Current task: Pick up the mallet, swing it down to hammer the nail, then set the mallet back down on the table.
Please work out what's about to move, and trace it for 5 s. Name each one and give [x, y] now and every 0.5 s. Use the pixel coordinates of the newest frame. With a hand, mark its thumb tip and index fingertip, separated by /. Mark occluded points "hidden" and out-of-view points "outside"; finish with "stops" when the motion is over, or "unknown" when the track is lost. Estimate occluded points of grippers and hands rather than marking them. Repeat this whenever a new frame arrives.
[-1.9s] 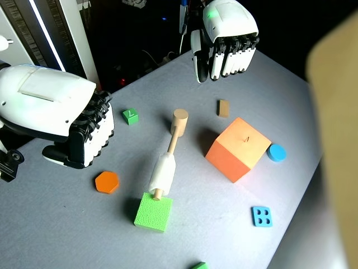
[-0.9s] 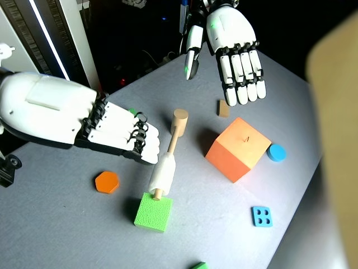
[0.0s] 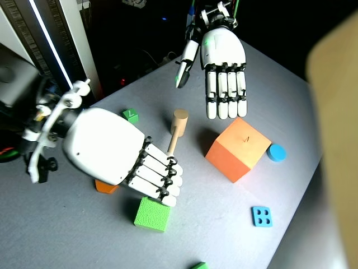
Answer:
wooden mallet with white padded handle: [169, 155] [169, 155] [169, 155] [169, 155] [169, 155] [169, 155] [171, 154] [163, 150] [153, 142] [160, 152] [189, 159]
left robot hand: [140, 149]/[180, 170] [154, 155]/[193, 166] [159, 158]/[197, 168] [161, 161]/[198, 169] [162, 162]/[196, 170] [162, 163]/[193, 170] [164, 159]/[177, 165] [158, 154]/[167, 160] [146, 146]/[156, 153] [147, 156]/[161, 166] [175, 162]/[189, 174]
right robot hand: [178, 87]/[211, 118] [185, 91]/[217, 120] [191, 95]/[224, 122] [194, 99]/[229, 125] [195, 100]/[230, 126] stops

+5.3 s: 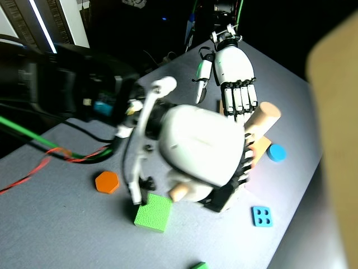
wooden mallet with white padded handle: [223, 155] [219, 162] [207, 162] [183, 154] [159, 147] [167, 145] [177, 145] [180, 146] [175, 148] [175, 155] [176, 157]
left robot hand: [212, 157]/[223, 170] [209, 163]/[219, 174] [198, 163]/[207, 173] [177, 154]/[186, 165] [156, 145]/[165, 156] [164, 143]/[174, 153] [173, 144]/[183, 153] [176, 145]/[187, 154] [171, 147]/[188, 156] [170, 147]/[199, 162] [160, 150]/[194, 163]
right robot hand: [197, 103]/[230, 128] [197, 103]/[230, 128] [197, 103]/[231, 128] [197, 103]/[231, 128] [197, 103]/[231, 128] [197, 102]/[231, 127] [197, 99]/[232, 126] [194, 92]/[228, 121] [187, 87]/[221, 118] [182, 86]/[215, 118] [180, 85]/[213, 118]

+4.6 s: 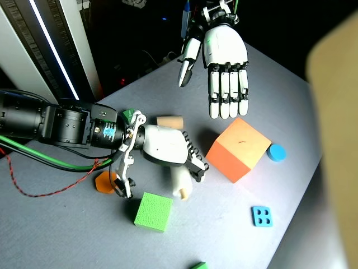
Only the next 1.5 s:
left robot hand: [170, 147]/[201, 164] [157, 151]/[192, 163] [130, 143]/[168, 157] [114, 140]/[159, 156]
right robot hand: [181, 86]/[214, 118] [180, 85]/[213, 118] [177, 85]/[206, 114] [172, 86]/[199, 104]

